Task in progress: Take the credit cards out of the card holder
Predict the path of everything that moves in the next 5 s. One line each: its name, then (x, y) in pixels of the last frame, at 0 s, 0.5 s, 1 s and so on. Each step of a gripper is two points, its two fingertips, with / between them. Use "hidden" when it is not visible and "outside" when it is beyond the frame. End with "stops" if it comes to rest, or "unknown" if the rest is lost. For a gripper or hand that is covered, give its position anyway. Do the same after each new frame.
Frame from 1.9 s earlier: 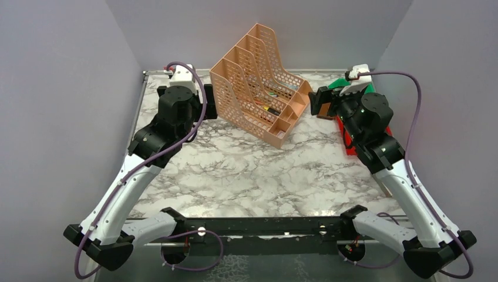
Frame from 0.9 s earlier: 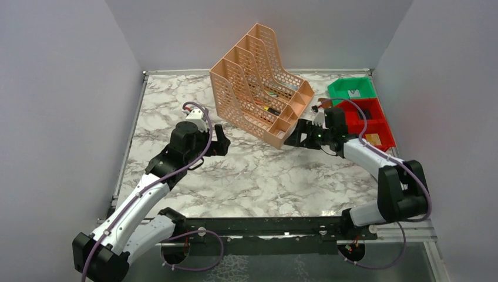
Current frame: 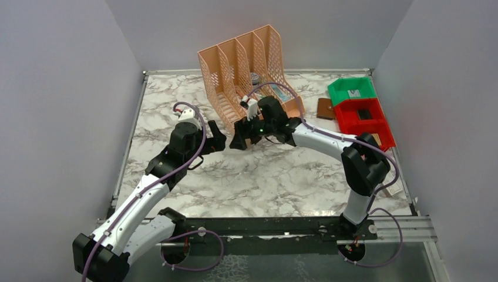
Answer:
orange mesh desk organizer: (249, 84) (249, 84) (249, 84) (247, 82) (244, 79) (241, 77) (240, 74) stops
brown leather card holder: (326, 108) hidden (326, 108) (326, 108) (326, 108) (326, 108) (326, 108) (326, 108) (326, 108) (325, 115) (321, 145)
robot's left gripper: (203, 140)/(225, 136) (239, 150)/(257, 152) (255, 151)/(274, 153) (249, 149)/(267, 149) (229, 136)/(247, 134) (233, 126)/(251, 124) (238, 125)/(255, 122) (243, 125)/(259, 121) (250, 125)/(265, 122) (258, 124)/(272, 121) (256, 132)/(271, 130)
robot's right gripper: (231, 146)/(242, 137) (277, 110)/(296, 108) (288, 98)/(307, 98) (280, 97)/(295, 96) (271, 106)/(283, 106) (267, 106)/(278, 108) (274, 97)/(288, 99) (304, 91)/(322, 95) (308, 104)/(325, 107) (307, 113)/(322, 115) (307, 135)/(322, 139)

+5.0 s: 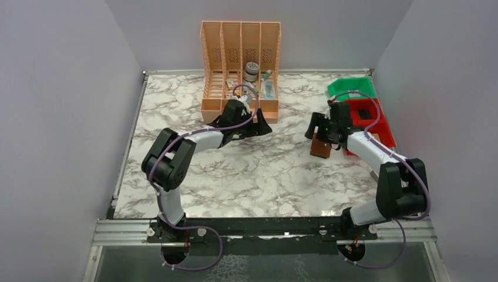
joined green and red bins: (361, 115) (361, 115) (361, 115) (361, 115) (361, 114) (360, 112) (359, 111) (357, 112) (349, 116) (344, 120) (337, 126)
brown leather card holder: (321, 146) (321, 146) (320, 160) (320, 171) stops
robot's left gripper: (256, 132)/(271, 130) (251, 139)/(267, 140) (240, 148)/(257, 151) (226, 147)/(246, 152) (206, 145)/(229, 152) (200, 145)/(224, 152) (198, 145)/(221, 151) (197, 145)/(220, 150) (197, 145)/(220, 150) (198, 146)/(221, 152) (200, 147)/(223, 153)
robot's right gripper: (307, 135)/(322, 138) (305, 124)/(321, 127) (311, 150)/(327, 154) (334, 117)/(355, 128) (348, 114)/(362, 127) (350, 113)/(359, 123) (350, 115)/(357, 123) (349, 117)/(354, 124) (347, 125)/(352, 129) (348, 131)/(353, 134) (345, 137)/(351, 139)

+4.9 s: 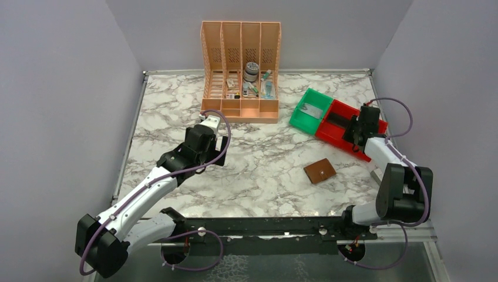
joined green and red bins: (338, 125) (329, 130) (321, 135) (308, 138) (293, 137) (278, 138) (267, 138) stops
robot's right gripper: (345, 135)/(350, 137) (342, 140)/(347, 141) (336, 139)/(341, 138) (325, 140)/(329, 139) (308, 141)/(312, 141) (292, 144)/(297, 144) (278, 145)/(283, 145) (273, 147)/(283, 146) (276, 144)/(281, 142) (277, 142)/(282, 141) (280, 141)/(285, 141)

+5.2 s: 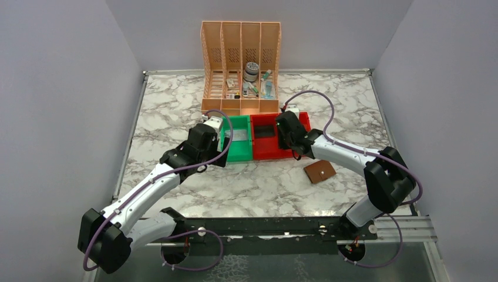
brown leather card holder: (320, 171) (320, 171) (320, 171) (320, 171) (305, 177) (283, 188) (277, 190) stops
robot's left gripper: (202, 149)/(224, 155) (202, 149)/(224, 155) (198, 146)/(221, 150) stops
robot's right gripper: (281, 141)/(286, 141) (277, 140)/(291, 139) (316, 141)/(331, 147) (320, 161)/(334, 169) (305, 168)/(318, 173) (279, 179)/(291, 178) (273, 172)/(285, 170) (278, 187)/(285, 186) stops

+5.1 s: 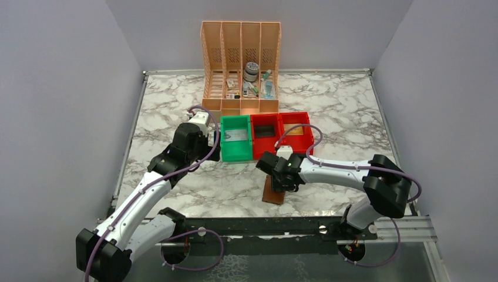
robot's left gripper: (196, 143)/(219, 147) (196, 144)/(219, 148) (198, 144)/(221, 148) (223, 165)/(242, 167) (246, 182)/(264, 183) (253, 183)/(269, 182) (254, 185)/(267, 183) (263, 187)/(273, 186) (269, 185)/(275, 185) (268, 185)/(274, 184) (263, 184)/(271, 185)
robot's right gripper: (276, 188)/(282, 188) (277, 188)/(280, 188) (276, 188)/(278, 187) (279, 188)/(279, 188) (278, 186)/(283, 185) (279, 186)/(286, 184) (281, 187)/(285, 186) (281, 185)/(283, 185) (283, 185)/(284, 185) (291, 185)/(293, 185) (292, 188)/(297, 188)

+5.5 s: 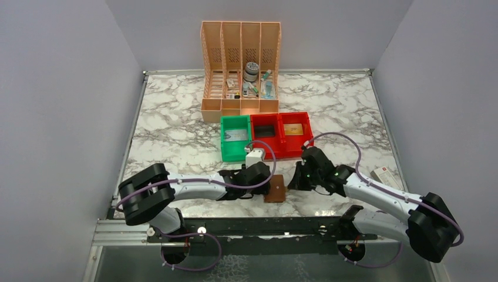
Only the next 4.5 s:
brown leather card holder: (275, 189) (265, 187) (256, 189) (255, 190) (258, 190) stops
robot's left gripper: (258, 184)/(269, 186) (231, 169)/(250, 167) (219, 172)/(239, 168) (228, 170)/(247, 169) (245, 181)/(262, 181) (245, 184)/(262, 184) (250, 189)/(264, 189) (270, 187)/(279, 188) (273, 193)/(277, 194) (274, 197)/(278, 198)
robot's right gripper: (289, 186)/(290, 187) (270, 177)/(271, 177) (260, 178)/(261, 178) (273, 176)/(274, 176) (285, 189)/(286, 189) (286, 191)/(287, 191) (288, 190)/(288, 190) (286, 182)/(297, 187) (295, 171)/(296, 172) (278, 181)/(279, 182)

